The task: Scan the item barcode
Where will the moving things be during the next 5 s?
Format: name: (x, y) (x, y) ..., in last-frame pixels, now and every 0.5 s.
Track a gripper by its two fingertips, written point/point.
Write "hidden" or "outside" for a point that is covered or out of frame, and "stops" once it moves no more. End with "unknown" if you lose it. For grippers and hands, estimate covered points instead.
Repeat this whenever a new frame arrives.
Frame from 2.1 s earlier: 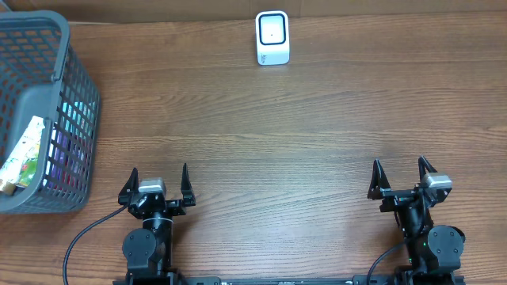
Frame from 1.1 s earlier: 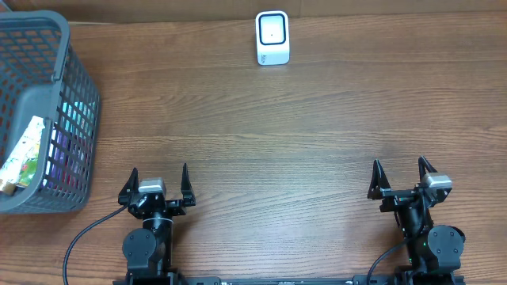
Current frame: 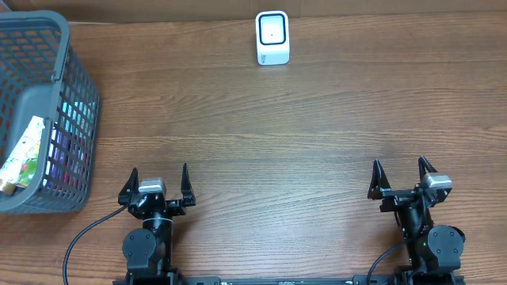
purple square package: (62, 154) (62, 154) (62, 154) hidden (62, 154) (62, 154) (62, 154) (46, 143) (27, 129) (20, 104) (80, 78)
robot's left gripper: (137, 171)/(180, 166) (139, 169)/(182, 166) (138, 158)/(183, 158) (144, 101)/(190, 101) (90, 84)/(134, 64) outside/(13, 124) (24, 167)/(48, 135) (50, 164)/(71, 141) (61, 151)/(61, 150) outside (127, 57)/(127, 57)
robot's right gripper: (376, 162)/(419, 159) (379, 161)/(423, 159) (380, 163)/(425, 160) (383, 135)/(431, 130) (371, 114)/(415, 112) (369, 118)/(413, 116) (369, 123)/(413, 122) stops

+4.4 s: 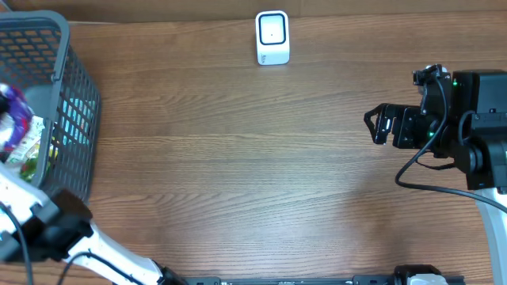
purple square package: (11, 117) (63, 71) (150, 104) (219, 131) stops
green snack pouch: (35, 161) (35, 161) (35, 161) (35, 161) (35, 161) (35, 161) (35, 161) (35, 161) (36, 162) (38, 147) (38, 103)
robot's left gripper: (4, 110)/(4, 110) (85, 54)/(85, 54) (216, 95)/(216, 95) (215, 114)/(236, 111) (91, 62)/(125, 38) outside/(0, 111) outside/(1, 132) (2, 164)/(39, 140) (12, 164)/(50, 148) (43, 161)/(45, 160) outside

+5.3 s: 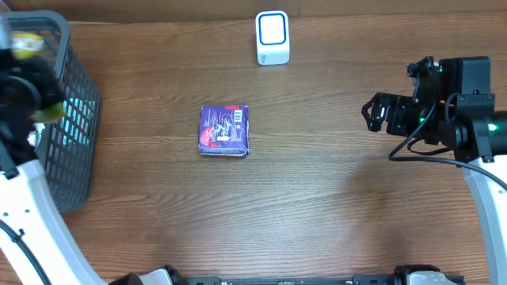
green snack pouch: (38, 77) (150, 117) (179, 129) (187, 134) (193, 137) stops
white tube with gold cap: (22, 154) (22, 154) (22, 154) (22, 154) (22, 154) (22, 154) (22, 154) (22, 154) (22, 154) (25, 151) (15, 81)
robot's left gripper: (32, 74)/(35, 72) (163, 112)/(165, 111) (184, 136)/(197, 133) (151, 75)/(191, 64) outside/(23, 69) outside outside/(42, 136) (8, 158)/(49, 152) (2, 161)/(41, 154) (23, 152)/(24, 152) (17, 95)/(18, 95)

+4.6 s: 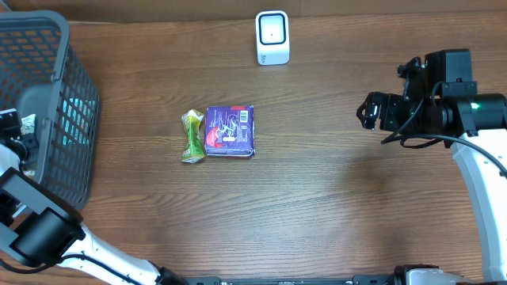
purple square package: (230, 131) (230, 131) (230, 131) (238, 132) (258, 136) (299, 147) stops
green snack pouch: (193, 137) (193, 137) (193, 137) (202, 138) (221, 141) (251, 146) stops
white tube with gold cap: (25, 150) (13, 63) (127, 101) (180, 122) (200, 132) (209, 133) stops
teal packet: (75, 121) (75, 121) (75, 121) (75, 121) (75, 121) (75, 121) (75, 121) (75, 121) (75, 121) (72, 123) (30, 100)
robot's left gripper: (25, 150)/(25, 150) (6, 64)/(6, 64) (139, 75)/(140, 75) (177, 131)/(178, 131) (199, 131)/(212, 129) (145, 62)/(185, 53) outside (17, 126)/(43, 101) (65, 127)/(88, 110) (79, 126)/(80, 125) (22, 93)/(24, 92)

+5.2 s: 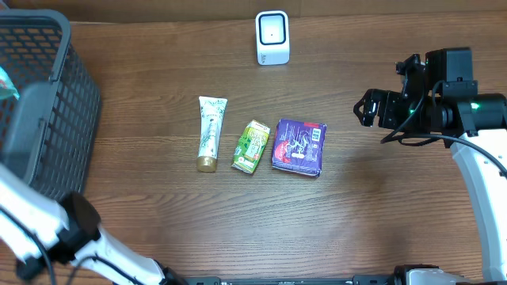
purple square package: (299, 147) (299, 147) (299, 147) (299, 147) (299, 147) (299, 147) (299, 147) (303, 141) (315, 123) (317, 128) (323, 139)
white tube with gold cap: (210, 133) (210, 133) (210, 133) (215, 133) (234, 132) stops
teal packet: (2, 83) (163, 76) (193, 119) (189, 144) (203, 134) stops
robot's left gripper: outside (168, 58)/(170, 58) (196, 125)/(198, 125) (184, 147)/(187, 146) (188, 119)/(212, 114) (165, 59)/(207, 52) stops
robot's right gripper: (356, 115)/(396, 119) (356, 111)/(396, 114) (363, 112)/(405, 116) (361, 116)/(402, 120) (352, 117)/(389, 122) (295, 150)/(306, 148) (255, 166)/(265, 165) (301, 164)/(316, 164) (335, 130)/(355, 132) (266, 114)/(290, 111) (284, 139)/(307, 137)

